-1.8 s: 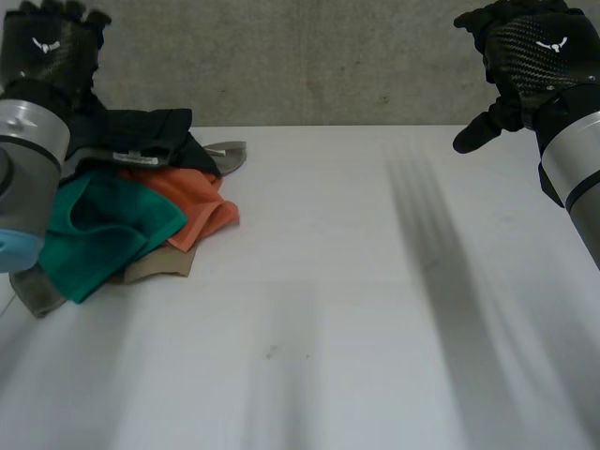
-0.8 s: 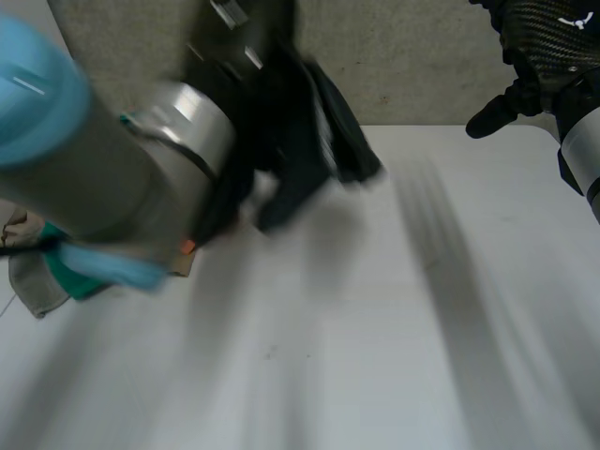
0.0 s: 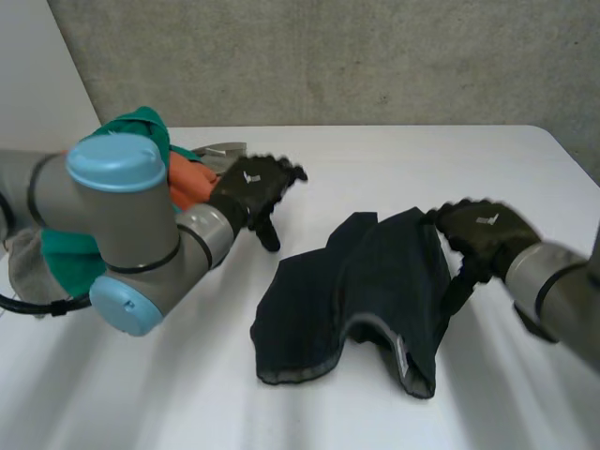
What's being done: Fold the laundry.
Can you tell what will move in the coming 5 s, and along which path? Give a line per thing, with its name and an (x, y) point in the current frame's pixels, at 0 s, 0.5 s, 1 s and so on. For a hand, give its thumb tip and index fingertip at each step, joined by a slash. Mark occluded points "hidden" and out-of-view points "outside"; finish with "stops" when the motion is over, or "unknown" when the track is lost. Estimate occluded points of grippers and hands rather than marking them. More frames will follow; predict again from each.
black shorts: (356, 298) (354, 272) (368, 256) (357, 265) (354, 254) (352, 210) (350, 167) (354, 164) (366, 221) (377, 257) (385, 262)
left robot hand: (274, 247)/(306, 178) (314, 247)/(333, 214) (347, 289)/(365, 241) (269, 276)/(284, 194) (277, 267)/(288, 235) (262, 207)/(275, 170) (248, 147)/(263, 105) (250, 125)/(265, 83) (274, 161)/(290, 126) (286, 188)/(305, 146) (279, 200)/(305, 131)
right robot hand: (447, 309)/(422, 221) (427, 253)/(410, 192) (390, 180)/(373, 134) (473, 269)/(449, 188) (453, 316)/(432, 261) (467, 234)/(448, 185) (481, 151)/(464, 109) (491, 125)/(475, 90) (496, 185)/(480, 156) (505, 228)/(490, 201) (522, 248)/(507, 217)

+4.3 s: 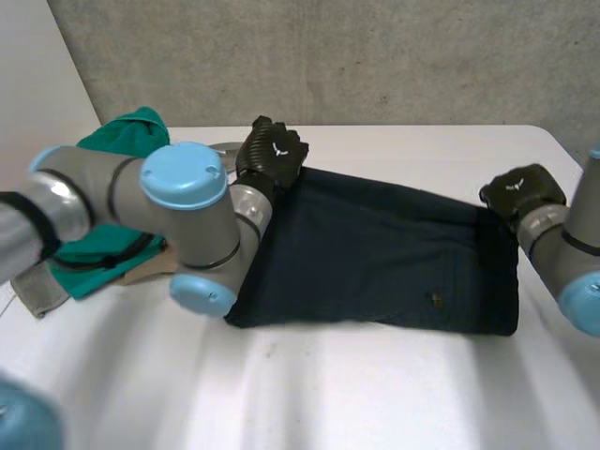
black shorts: (373, 255) (382, 260) (390, 265) (389, 277) (364, 280) (352, 281) (348, 280) (405, 249) (546, 184) (547, 195) (547, 195)
green towel: (112, 200) (112, 200) (112, 200) (112, 200) (112, 200) (112, 200) (112, 200) (112, 200) (112, 200) (112, 200) (130, 187)
left robot hand: (289, 183)/(305, 152) (282, 195)/(305, 137) (275, 207)/(305, 122) (269, 219)/(299, 122) (313, 257)/(339, 168) (339, 266)/(379, 176) (352, 256)/(421, 159) (361, 247)/(442, 144) (366, 229)/(454, 117) (278, 162)/(313, 60) (126, 139)/(130, 97)
right robot hand: (499, 220)/(483, 195) (516, 240)/(500, 211) (532, 259)/(518, 226) (454, 248)/(440, 200) (418, 262)/(397, 193) (407, 278)/(383, 210) (411, 297)/(388, 243) (411, 298)/(394, 255) outside outside (465, 272)/(426, 185)

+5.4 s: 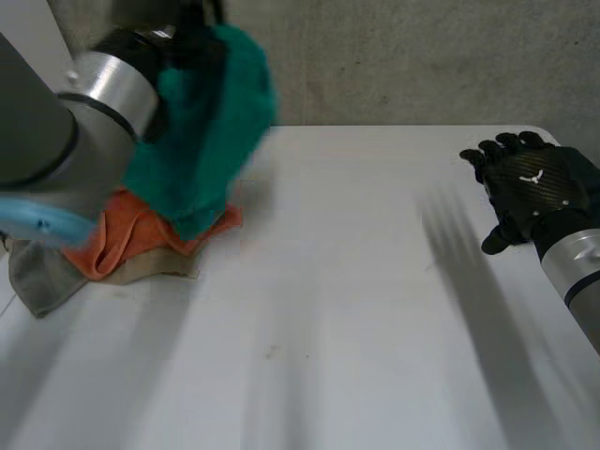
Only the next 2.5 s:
green towel: (199, 131) (288, 220) (342, 274) (341, 273) (338, 236) (353, 242)
left robot hand: (211, 64)/(220, 28) (241, 214)/(260, 156) (256, 301)/(283, 236) (253, 286)/(282, 240) (238, 190)/(254, 154) (231, 174)/(243, 141)
right robot hand: (487, 248)/(462, 155) (472, 280)/(442, 207) (453, 310)/(422, 250) (431, 329)/(406, 270) (455, 230)/(438, 188) (451, 204)/(436, 172)

